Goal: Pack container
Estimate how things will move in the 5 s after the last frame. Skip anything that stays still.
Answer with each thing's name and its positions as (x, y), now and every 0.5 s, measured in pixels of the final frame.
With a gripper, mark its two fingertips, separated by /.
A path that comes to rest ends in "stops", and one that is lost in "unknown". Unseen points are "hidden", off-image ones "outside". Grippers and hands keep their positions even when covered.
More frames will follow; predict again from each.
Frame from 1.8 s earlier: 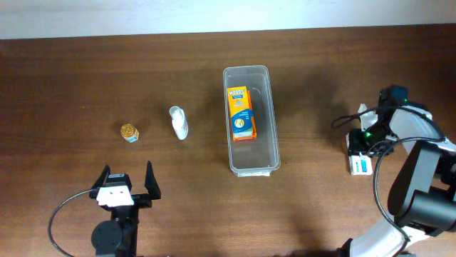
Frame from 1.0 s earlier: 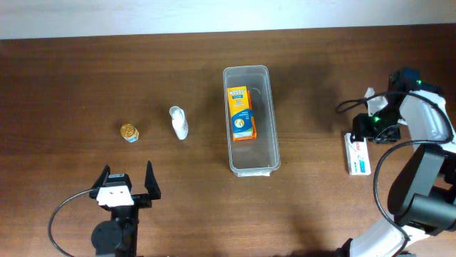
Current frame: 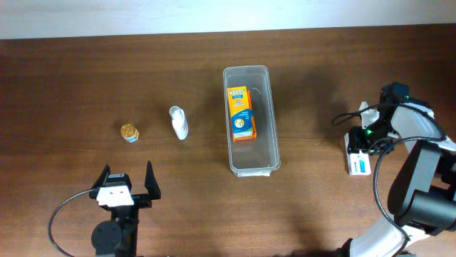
white and blue medicine box: (358, 153) (358, 154) (357, 154) (357, 148) (345, 126) (306, 117) (276, 122) (268, 128) (267, 135) (266, 141) (264, 144)
robot's right gripper: (349, 151)/(365, 152) (348, 153)/(364, 154) (349, 154)/(362, 155) (347, 153)/(359, 155) (344, 121)/(355, 125) (289, 118)/(302, 119) (263, 125)/(276, 125) (257, 128)/(270, 127) (258, 139)/(272, 138) (255, 143)/(268, 143) (253, 144)/(270, 143)

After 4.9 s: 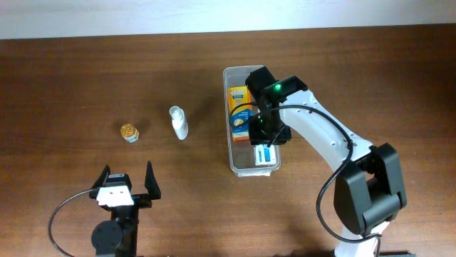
robot's right gripper: (254, 143)/(269, 143) (252, 143)/(271, 143) (249, 124)/(265, 123) (258, 121)/(258, 121) (264, 128)/(264, 128) (262, 128)/(262, 128) (262, 133)/(262, 133) (260, 127)/(261, 127) (256, 123)/(256, 123) (258, 135)/(258, 135) (257, 135)/(257, 135)

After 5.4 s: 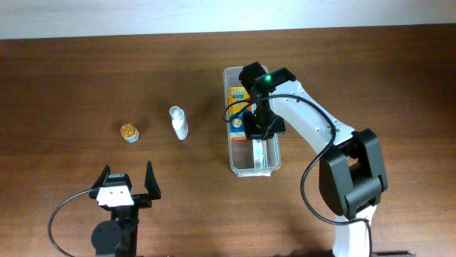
robot's left gripper: (110, 167)/(148, 163) (110, 167)/(148, 163) (110, 167)/(148, 163) (110, 167)/(148, 163) (110, 167)/(148, 163) (110, 167)/(148, 163) (110, 167)/(148, 163) (110, 167)/(148, 163) (98, 157)/(140, 154) (95, 140)/(140, 141) (143, 105)/(178, 111)
robot's right gripper: (258, 140)/(258, 140) (258, 138)/(258, 138) (261, 137)/(261, 137) (255, 130)/(256, 130) (272, 99)/(303, 96) (344, 83)/(383, 90) (404, 75)/(442, 93) (414, 74)/(452, 92) stops

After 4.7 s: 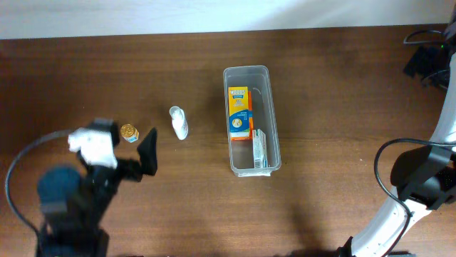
robot's left gripper: (111, 123)/(153, 128) (154, 96)/(186, 101) (136, 107)/(171, 106) (141, 101)/(177, 103) (156, 104)/(189, 109) (158, 111)/(191, 117) (159, 114)/(191, 119) (161, 122)/(192, 127) (163, 122)/(190, 126) (170, 123)/(183, 125) (171, 122)/(183, 123)

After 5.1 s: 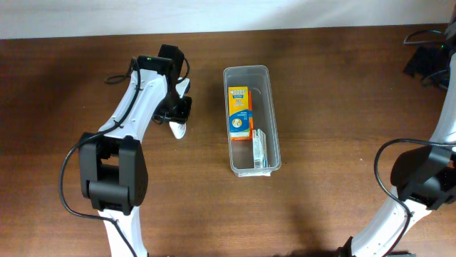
small white bottle: (177, 122) (176, 123) (188, 98) (231, 76) (253, 75) (258, 86) (258, 90) (255, 90) (254, 90) (257, 97) (258, 100)
robot's left gripper: (172, 121)/(183, 123) (173, 122)/(181, 124) (178, 90)/(187, 90) (239, 78)/(249, 79) (246, 75)/(256, 75) (256, 90)/(266, 89) (251, 92)/(260, 91) (248, 94)/(257, 93) (249, 90)/(258, 89) (249, 97)/(260, 96) (248, 96)/(261, 95)

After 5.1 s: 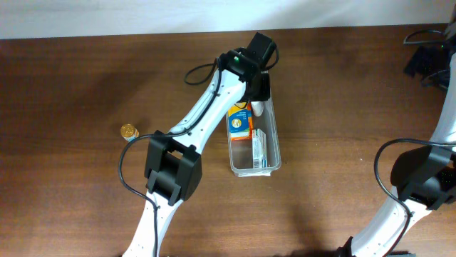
robot's left gripper: (249, 95)/(262, 94) (252, 81)/(267, 81) (202, 64)/(229, 62) (146, 64)/(183, 61) (98, 127)/(135, 119) (111, 143)/(145, 136) (115, 142)/(148, 136) (118, 139)/(150, 134) (116, 140)/(145, 133) (119, 144)/(145, 137) (125, 142)/(139, 139)

